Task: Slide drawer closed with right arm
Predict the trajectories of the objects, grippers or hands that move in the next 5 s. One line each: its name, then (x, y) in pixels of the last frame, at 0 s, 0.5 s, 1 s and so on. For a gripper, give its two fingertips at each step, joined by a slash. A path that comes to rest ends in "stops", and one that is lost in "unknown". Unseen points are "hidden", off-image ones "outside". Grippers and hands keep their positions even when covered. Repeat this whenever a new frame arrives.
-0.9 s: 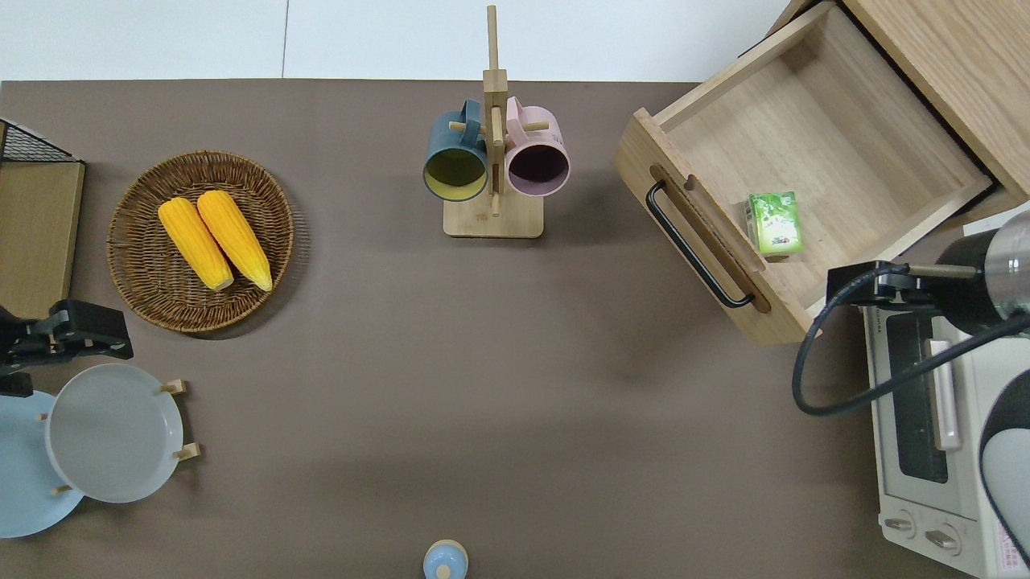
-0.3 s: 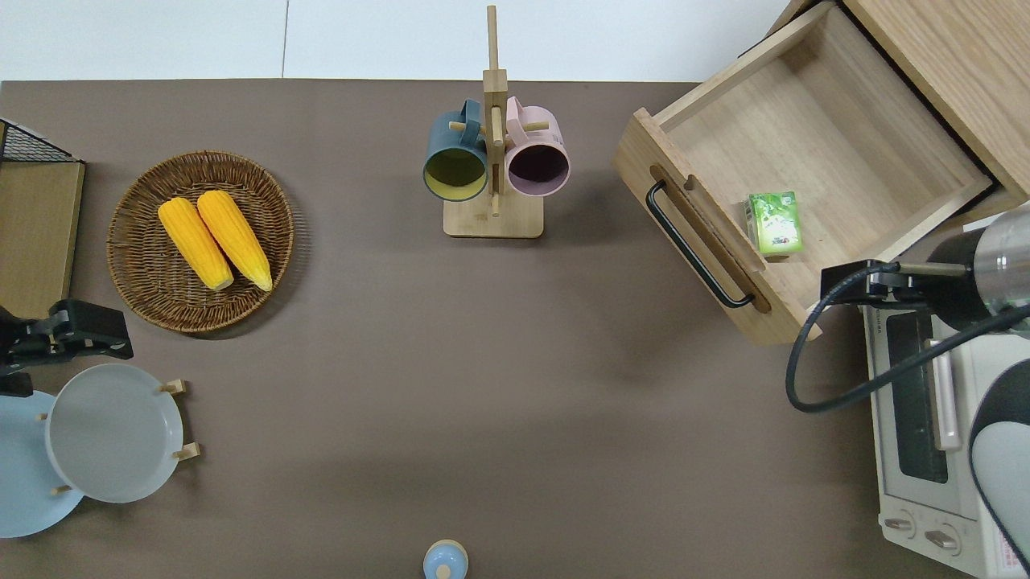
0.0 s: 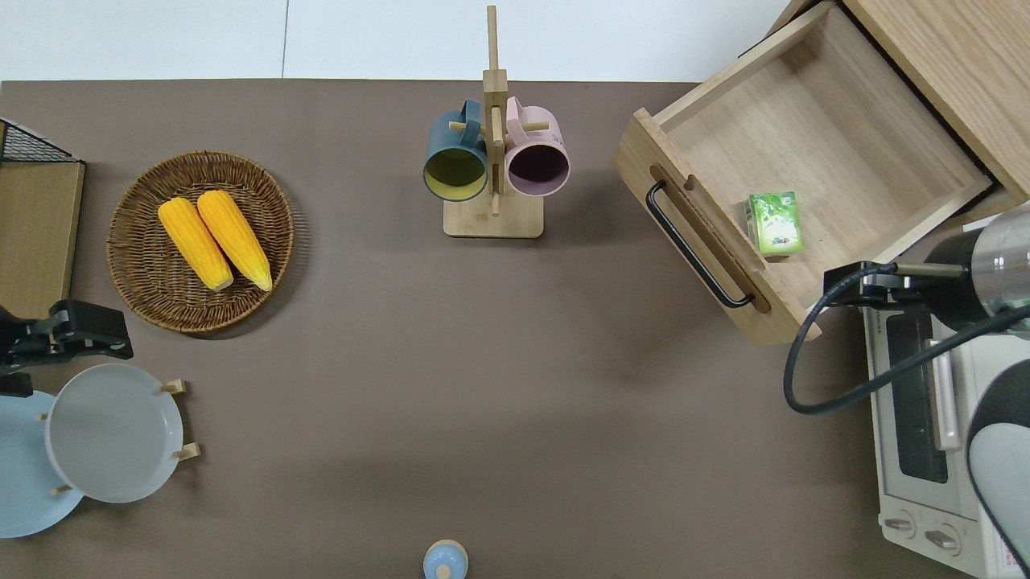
wooden drawer with black handle: (805, 172) (805, 172) (805, 172) (805, 172) (805, 172) (805, 172) (805, 172) (805, 172) (805, 172) (816, 165) (834, 153)
robot's right gripper: (908, 304)/(827, 296) (867, 304)/(841, 300) (816, 312)/(806, 308) (757, 332)/(750, 327) (696, 348)/(689, 342) (645, 349)/(640, 345) (637, 342)/(635, 340) (625, 318)/(625, 318) (640, 292)/(640, 292) (658, 268)/(657, 268) (671, 252)/(670, 252)

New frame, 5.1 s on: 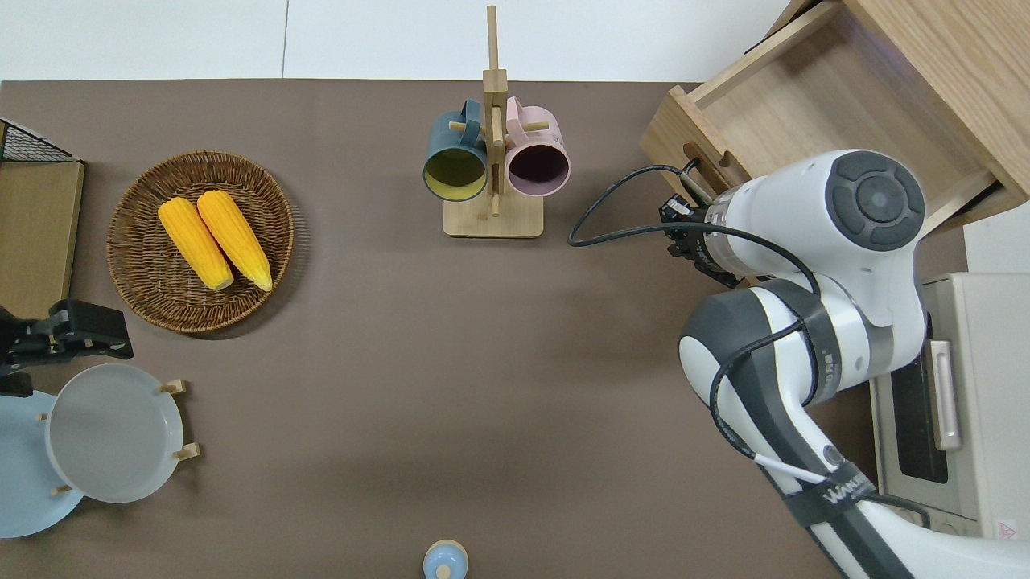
wooden drawer with black handle: (839, 150) (857, 138) (875, 125) (903, 106) (924, 90) (967, 61) (978, 53) stops
robot's right gripper: (679, 246)/(678, 245) (703, 223)/(702, 223) (728, 209)/(728, 209) (758, 195)/(757, 195) (778, 183)/(778, 183) (825, 166)/(825, 166) (828, 163)/(828, 162) (828, 161)/(827, 161) (814, 165)/(813, 164) (777, 210)/(762, 200) (836, 253)/(765, 234)

